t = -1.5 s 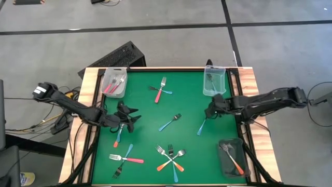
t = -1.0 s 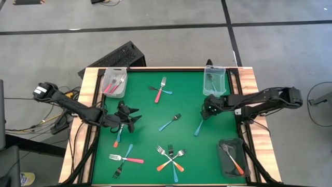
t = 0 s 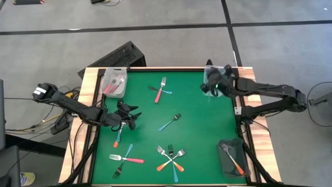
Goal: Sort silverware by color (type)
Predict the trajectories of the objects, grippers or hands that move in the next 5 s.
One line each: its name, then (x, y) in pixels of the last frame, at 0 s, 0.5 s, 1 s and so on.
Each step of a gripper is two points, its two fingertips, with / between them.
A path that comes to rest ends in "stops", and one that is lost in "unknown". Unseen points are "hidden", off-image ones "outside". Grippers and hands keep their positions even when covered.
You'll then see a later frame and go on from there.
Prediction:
blue-handled fork: (170, 122) (170, 122) (170, 122) (170, 122) (170, 122) (171, 113) (187, 94) (210, 79) (212, 81) (213, 84) (214, 85)
robot's left gripper: (139, 107)/(142, 113) (139, 107)/(142, 112) (139, 108)/(142, 113) (142, 112)/(144, 118) (142, 111)/(144, 116) (141, 111)/(143, 116) (140, 111)/(143, 116) (139, 111)/(142, 116) (141, 115)/(143, 120) (127, 117)/(130, 122) (133, 111)/(137, 115)
robot's right gripper: (208, 72)/(208, 72) (214, 62)/(214, 62) (208, 73)/(211, 71) (182, 102)/(184, 99) (173, 121)/(173, 117) (175, 122)/(175, 119) (184, 92)/(185, 92) (212, 75)/(213, 75) (208, 82)/(213, 79) (181, 97)/(185, 92) (170, 97)/(173, 94)

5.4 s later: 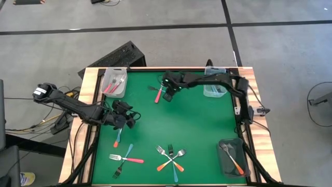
blue-handled fork: (160, 90) (160, 90) (160, 90) (160, 90) (160, 90) (160, 90) (161, 91) (158, 90) (152, 89) (164, 97) (164, 102)
pink-handled fork: (160, 90) (160, 90) (160, 90) (160, 90) (160, 90) (161, 90) (161, 91) (162, 92) (165, 92) (168, 95) (168, 95)
robot's left gripper: (133, 108)/(137, 112) (133, 108)/(137, 112) (133, 107)/(137, 112) (136, 106)/(140, 110) (148, 94)/(151, 99) (155, 88)/(156, 93) (157, 89)/(158, 93) (156, 93)/(156, 93) (148, 89)/(148, 89) (158, 99)/(158, 99) (162, 104)/(162, 104)
robot's right gripper: (166, 93)/(168, 90) (169, 94)/(170, 90) (172, 92)/(173, 91) (178, 102)/(178, 101) (177, 110)/(177, 110) (178, 119)/(178, 118) (180, 121)/(180, 121) (179, 120)/(179, 120) (178, 116)/(179, 116) (168, 107)/(171, 105) (164, 101)/(167, 98)

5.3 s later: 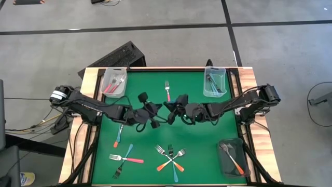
blue-handled fork: (164, 105) (199, 95) (213, 84) (213, 84) hidden (213, 84) stops
pink-handled fork: (168, 95) (168, 95) (168, 95) (168, 95) (168, 95) (168, 95) (168, 95) (168, 95) (167, 96) (160, 96) (149, 95)
robot's left gripper: (162, 105)/(162, 105) (155, 106)/(156, 108) (152, 106)/(154, 109) (143, 108)/(145, 110) (128, 112)/(130, 114) (128, 112)/(130, 113) (135, 112)/(138, 114) (136, 114)/(138, 116) (135, 115)/(137, 117) (134, 114)/(136, 116) (140, 108)/(143, 110)
robot's right gripper: (165, 101)/(165, 101) (194, 84)/(194, 84) (215, 80)/(216, 79) (206, 79)/(211, 76) (184, 93)/(189, 88) (176, 97)/(181, 93) (171, 96)/(176, 93) (166, 101)/(170, 98) (167, 104)/(171, 101) (168, 106)/(169, 105) (153, 103)/(154, 101)

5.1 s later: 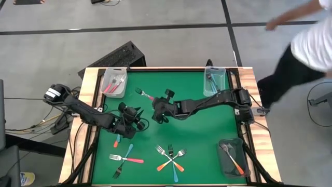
pink-handled fork: (147, 95) (145, 99) (142, 101) (148, 98) (147, 94) (135, 90) (124, 85) hidden (114, 84) stops
robot's left gripper: (141, 107)/(143, 109) (137, 98)/(142, 101) (141, 93)/(146, 98) (143, 97)/(146, 101) (146, 95)/(148, 100) (145, 91)/(147, 93) (141, 87)/(141, 87) (118, 78)/(118, 78) (112, 79)/(114, 79) (122, 86)/(126, 88) (127, 116)/(129, 118)
robot's right gripper: (154, 102)/(155, 101) (154, 105)/(154, 104) (149, 106)/(150, 104) (149, 102)/(151, 100) (151, 99)/(152, 97) (151, 101)/(153, 99) (152, 102)/(154, 100) (151, 103)/(154, 99) (152, 106)/(155, 102) (168, 118)/(170, 114) (173, 127)/(174, 123)

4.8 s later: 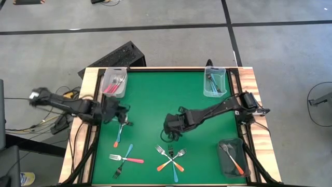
blue-handled fork: (120, 127) (120, 127) (118, 124) (116, 124) (116, 123) (115, 123) (115, 122) (112, 127) (112, 129) (112, 129) (115, 129)
robot's left gripper: (127, 108)/(129, 110) (125, 124)/(126, 126) (117, 125)/(119, 127) (119, 124)/(120, 126) (121, 127)/(122, 129) (118, 123)/(120, 124) (116, 122)/(117, 124) (114, 124)/(116, 126) (113, 124)/(117, 127) (113, 127)/(116, 130) (116, 127)/(116, 127)
robot's right gripper: (172, 125)/(174, 121) (178, 127)/(180, 123) (190, 121)/(191, 117) (190, 119)/(192, 116) (191, 120)/(193, 116) (185, 124)/(187, 121) (184, 128)/(186, 124) (186, 127)/(188, 123) (187, 124)/(188, 120) (186, 124)/(188, 120) (184, 122)/(187, 119)

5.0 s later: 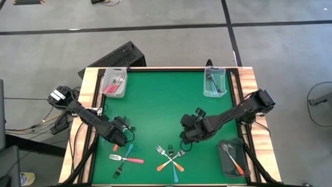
blue-handled fork: (115, 129) (131, 127) (137, 126) (144, 125) (151, 126) (162, 118) (185, 101) (208, 84) (213, 84) stops
robot's left gripper: (116, 127)/(116, 127) (135, 125)/(135, 125) (142, 121)/(142, 121) (151, 124)/(152, 124) (156, 126)/(156, 126) (154, 120)/(155, 121) (146, 116)/(148, 120) (142, 118)/(144, 122) (132, 120)/(135, 123) (127, 128)/(129, 131) (127, 131)/(130, 135)
robot's right gripper: (184, 122)/(187, 119) (159, 130)/(161, 126) (151, 127)/(154, 120) (150, 128)/(152, 120) (151, 125)/(152, 121) (156, 115)/(157, 111) (193, 81)/(195, 79) (208, 75)/(212, 74) (207, 79)/(214, 75) (195, 99)/(201, 93) (195, 134)/(200, 127)

